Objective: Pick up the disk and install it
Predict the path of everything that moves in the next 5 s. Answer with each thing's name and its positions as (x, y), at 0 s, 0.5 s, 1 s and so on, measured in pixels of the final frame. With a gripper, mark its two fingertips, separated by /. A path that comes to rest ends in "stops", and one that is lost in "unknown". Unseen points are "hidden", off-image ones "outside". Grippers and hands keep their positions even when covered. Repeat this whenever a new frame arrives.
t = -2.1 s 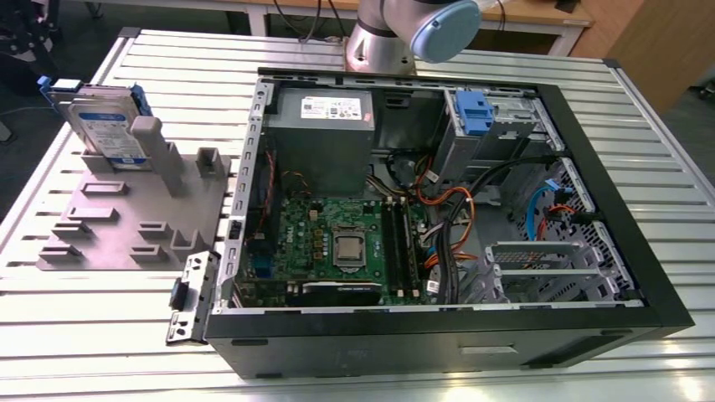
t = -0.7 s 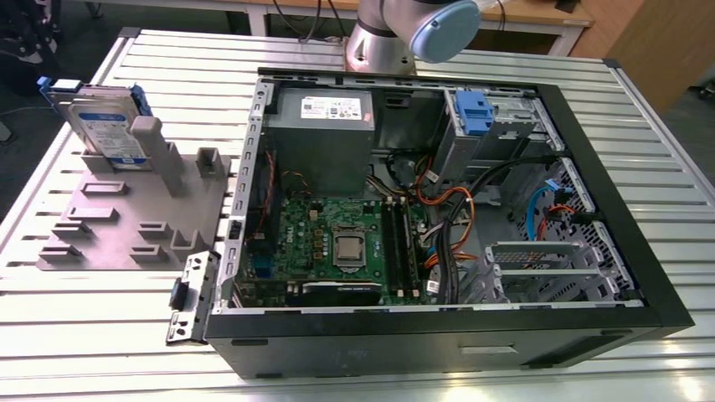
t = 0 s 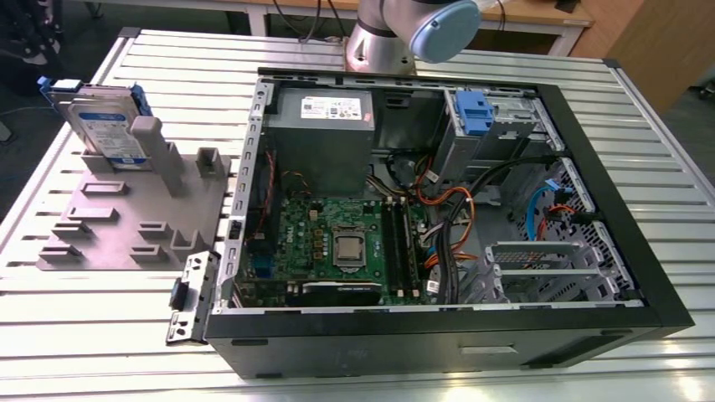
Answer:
gripper: (63, 81)/(63, 81) (63, 81)/(63, 81) (66, 78)/(60, 85) (70, 73)/(56, 89) (77, 70)/(56, 94) (75, 74)/(53, 99) (77, 79)/(56, 103) (79, 83)/(60, 108) (80, 86)/(60, 111) (82, 89)/(63, 114) (84, 92)/(66, 116)

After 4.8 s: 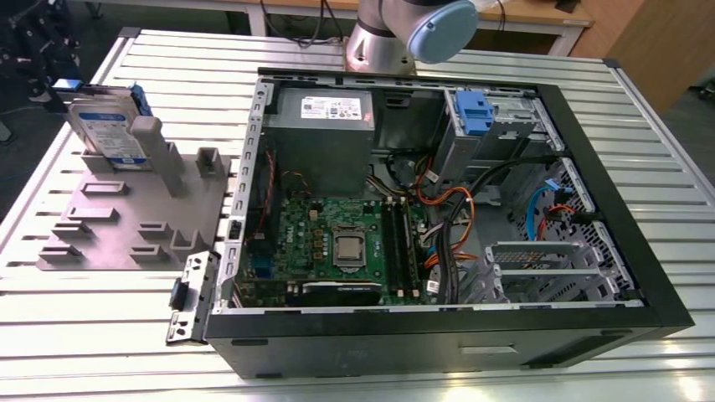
gripper: (83, 91)/(65, 115) (85, 92)/(67, 117) (85, 96)/(70, 116) (85, 96)/(71, 116) (87, 98)/(72, 118) (88, 100)/(74, 121) stops

